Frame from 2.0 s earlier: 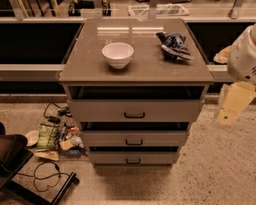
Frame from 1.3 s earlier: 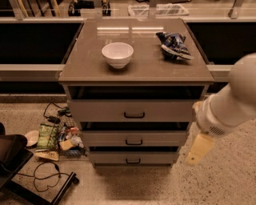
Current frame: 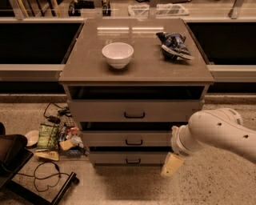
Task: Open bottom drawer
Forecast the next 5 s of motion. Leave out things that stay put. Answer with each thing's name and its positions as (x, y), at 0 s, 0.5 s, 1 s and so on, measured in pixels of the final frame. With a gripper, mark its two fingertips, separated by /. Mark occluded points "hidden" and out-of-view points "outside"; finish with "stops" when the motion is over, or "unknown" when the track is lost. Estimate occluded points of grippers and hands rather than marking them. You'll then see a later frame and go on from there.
robot gripper with yellow fingers: (173, 128)/(164, 175) (163, 134)/(155, 178) (156, 140)/(149, 180) (152, 144)/(147, 182) (150, 146)/(146, 182) (150, 148)/(145, 182) (153, 149)/(149, 184) (155, 151)/(151, 184) (156, 151)/(152, 183) (157, 151)/(153, 181) (157, 151)/(154, 181)

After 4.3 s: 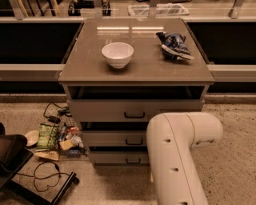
grey drawer with black handle: (133, 157) (133, 157) (133, 157) (133, 157) (133, 158) (133, 160) (132, 162) stops
robot gripper with yellow fingers: (157, 151)/(153, 181) (157, 151)/(153, 181) (157, 151)/(154, 179) (158, 152)/(154, 177) (160, 154)/(157, 175) (162, 158)/(160, 173) (165, 162)/(163, 173) (165, 156)/(163, 176) (165, 151)/(163, 179) (164, 149)/(162, 184) (163, 154)/(162, 188)

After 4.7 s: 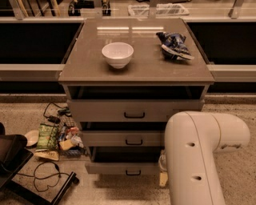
grey drawer with black handle: (132, 162) (132, 162) (132, 162) (132, 162) (132, 162) (132, 163) (132, 164) (132, 164) (132, 165) (132, 166) (132, 167)
robot gripper with yellow fingers: (163, 151)/(162, 186) (163, 155)/(162, 189) (162, 157)/(161, 190) (160, 159)/(158, 190) (158, 160)/(156, 189) (158, 163)/(157, 190) (158, 164)/(158, 189) (159, 166)/(158, 186) (159, 167)/(158, 183) (159, 169)/(159, 184) (160, 172)/(159, 184)

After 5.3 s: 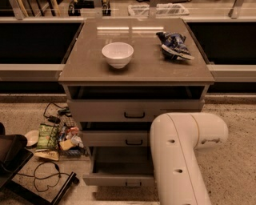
grey drawer with black handle: (132, 168) (132, 170) (132, 172) (132, 174) (132, 177) (132, 179) stops
robot gripper with yellow fingers: (160, 174)/(159, 185) (161, 179)/(160, 189) (163, 182)/(162, 192) (163, 187)/(162, 197) (164, 194)/(163, 203) (164, 201)/(164, 203) (164, 203)/(164, 203) stops

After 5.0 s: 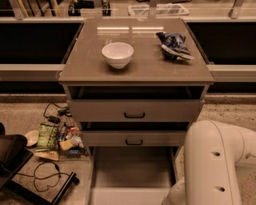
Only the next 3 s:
robot gripper with yellow fingers: (164, 203)/(165, 203) (164, 202)/(165, 203) (162, 195)/(166, 203) (165, 187)/(169, 203) (168, 177)/(173, 203) (179, 157)/(184, 203) (198, 141)/(199, 199)

